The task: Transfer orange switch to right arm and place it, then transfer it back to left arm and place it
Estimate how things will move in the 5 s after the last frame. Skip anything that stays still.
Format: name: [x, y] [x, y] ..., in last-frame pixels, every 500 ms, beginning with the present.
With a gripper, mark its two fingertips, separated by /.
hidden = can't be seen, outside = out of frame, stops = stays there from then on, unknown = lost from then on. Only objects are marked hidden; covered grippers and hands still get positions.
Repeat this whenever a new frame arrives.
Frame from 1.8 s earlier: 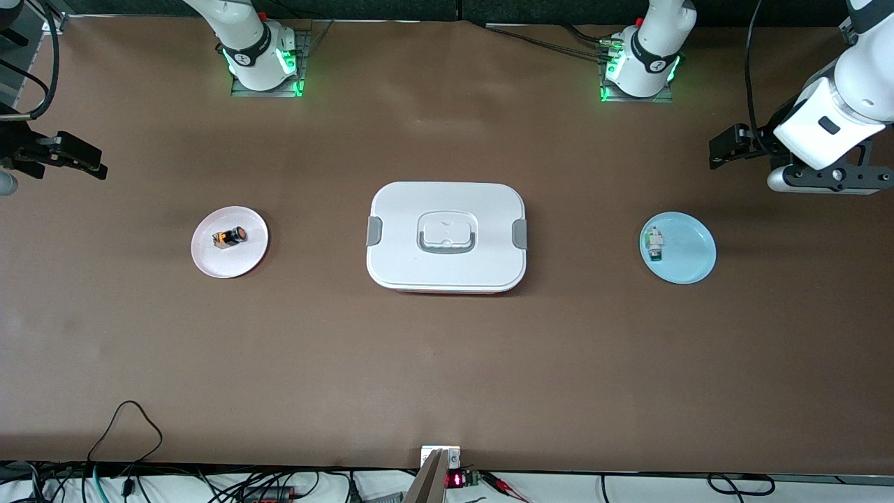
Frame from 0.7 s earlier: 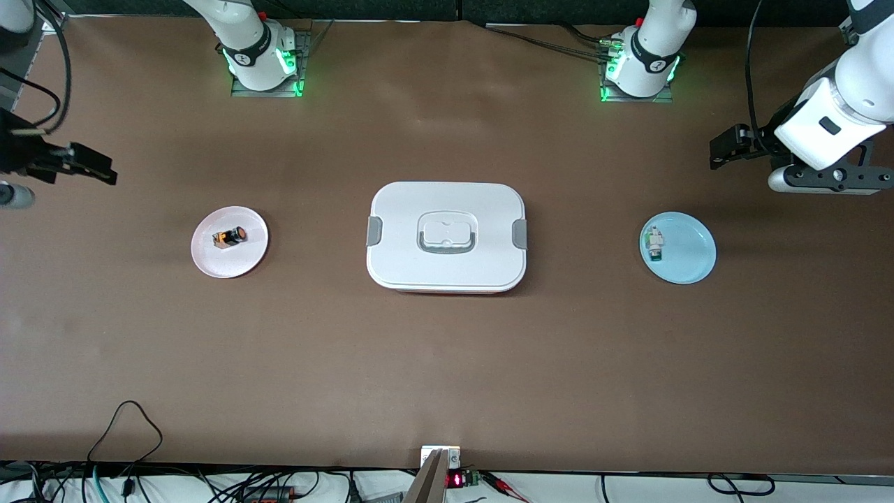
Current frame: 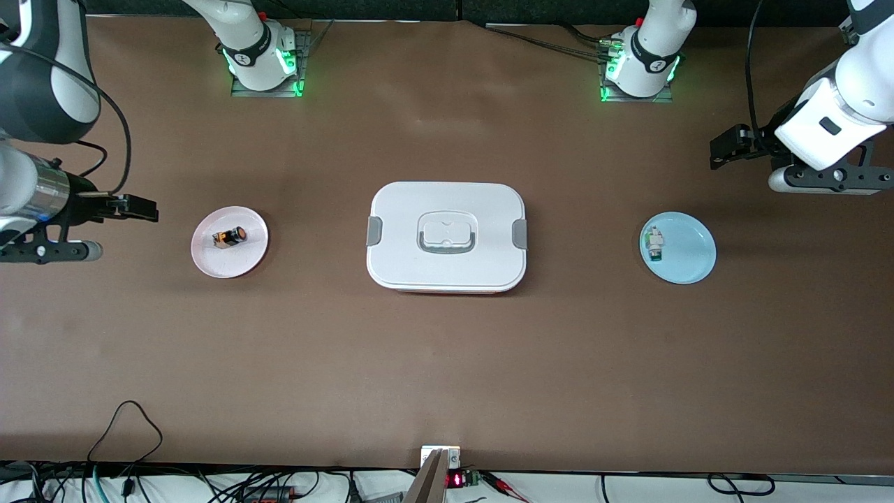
robot's right gripper: [104, 217]/[154, 217] [129, 237]/[176, 235] [147, 250]/[193, 247] [164, 259]/[207, 257] [186, 259]/[224, 256] [206, 251]/[242, 246] [210, 248]/[245, 241] [207, 246]/[241, 238] [210, 243]/[243, 234] [213, 242]/[246, 233] [218, 242]/[243, 234]

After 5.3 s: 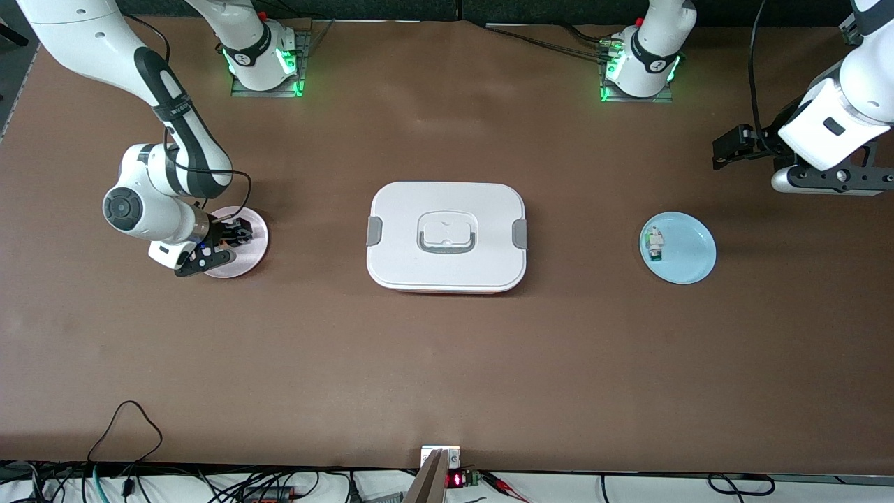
orange and black switch: [230, 238] [222, 243] [215, 244] [251, 232] [322, 209] [374, 203] [422, 200] [464, 198] [498, 196] stops
robot's left gripper: [715, 165]/[771, 167] [715, 165]/[771, 167] [716, 164]/[772, 166] [716, 164]/[772, 165] [715, 159]/[771, 161] [674, 117]/[721, 126] [652, 119]/[667, 129] [629, 156]/[627, 158] [598, 181]/[589, 181] [550, 202]/[545, 200] [515, 214]/[511, 209]
robot's right gripper: [222, 244]/[246, 236] [207, 258]/[235, 246] [200, 253]/[232, 236] [243, 249]/[271, 222] [322, 233]/[340, 195] [383, 234]/[388, 191] [436, 229]/[435, 185] [487, 222]/[490, 176] [511, 219]/[514, 173] stops

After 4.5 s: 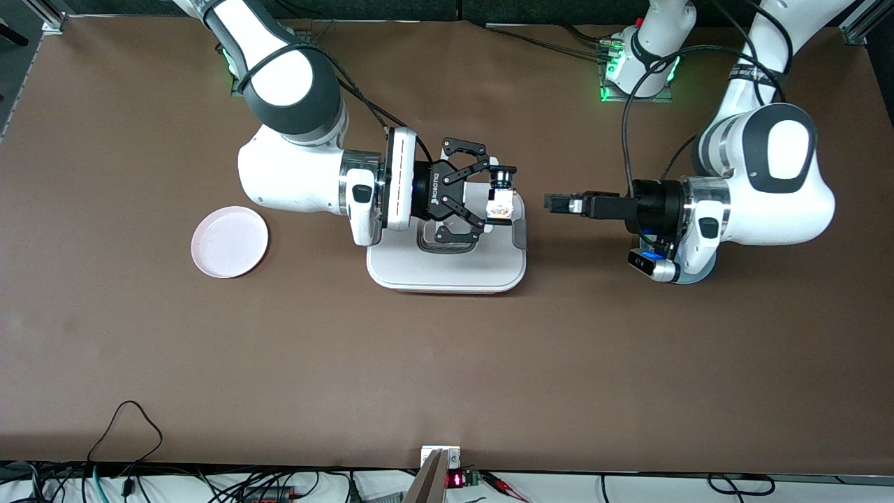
orange and black switch: [500, 196] [501, 196] [501, 197] [502, 198] [503, 200] [504, 201] [511, 200] [546, 189] [613, 190] [671, 208] [688, 224]
robot's left gripper: [548, 204]/[542, 201] [513, 213]/[508, 208] [506, 209]/[503, 205] [495, 205]/[494, 203] [495, 205]/[494, 204] [499, 209]/[498, 208] [501, 211]/[501, 210] [538, 189]/[543, 195] [605, 182]/[610, 195] [676, 198]/[679, 213] [692, 224]/[693, 239]
robot's right gripper: [511, 220]/[515, 174] [510, 223]/[515, 177] [511, 223]/[515, 176] [511, 223]/[516, 176] [511, 223]/[516, 176] [509, 227]/[515, 165] [492, 241]/[500, 179] [424, 262]/[431, 200] [319, 290]/[327, 232] [276, 264]/[293, 212] [222, 252]/[250, 224]

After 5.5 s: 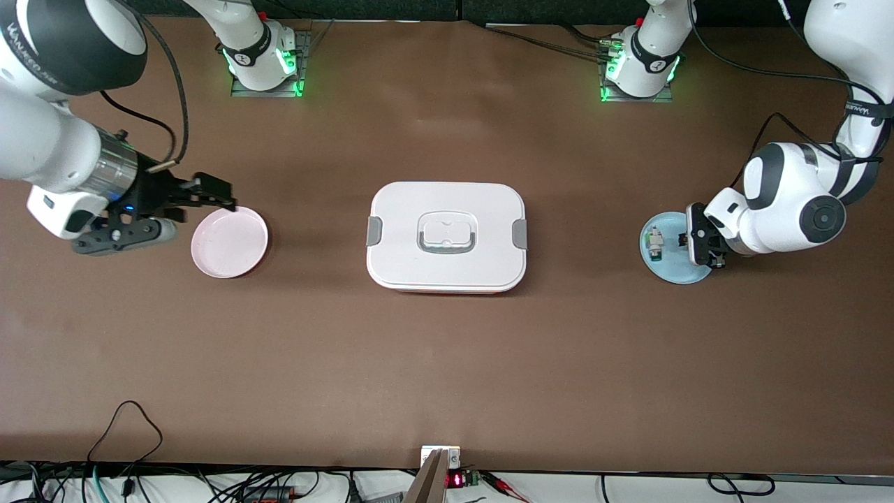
robot's left gripper: [690, 234]/[691, 248] [689, 239]/[691, 252] [686, 240]/[687, 253] [690, 230]/[694, 261] [712, 231]/[729, 268] [728, 207]/[769, 231] [750, 162]/[805, 170] [747, 149]/[804, 154] [742, 149]/[798, 155] [735, 149]/[791, 156] [761, 158]/[818, 171]
robot's right gripper: [185, 217]/[232, 208] [82, 232]/[139, 233] [60, 222]/[116, 230] [59, 209]/[113, 215] [74, 185]/[126, 190] [67, 178]/[121, 180] [71, 180]/[126, 181] [67, 180]/[122, 181] [69, 174]/[124, 176] stops

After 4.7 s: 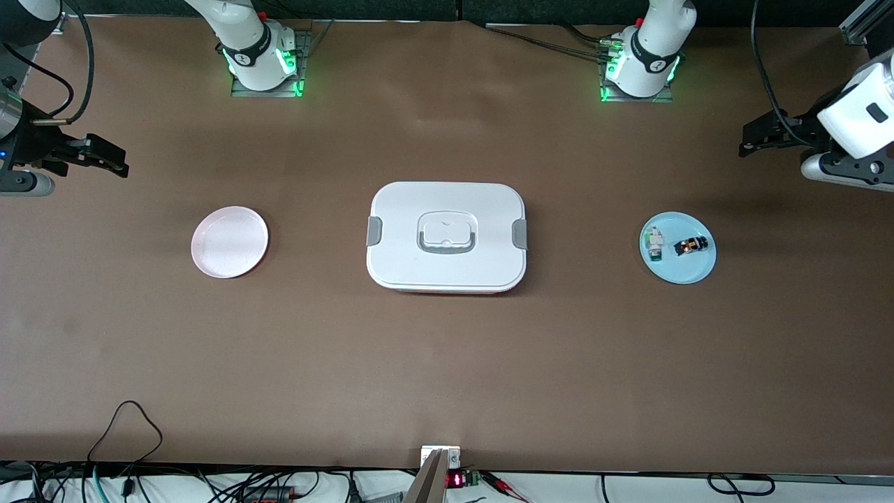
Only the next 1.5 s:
robot's left gripper: [742, 153]/[798, 162] [763, 159]/[819, 172] stops

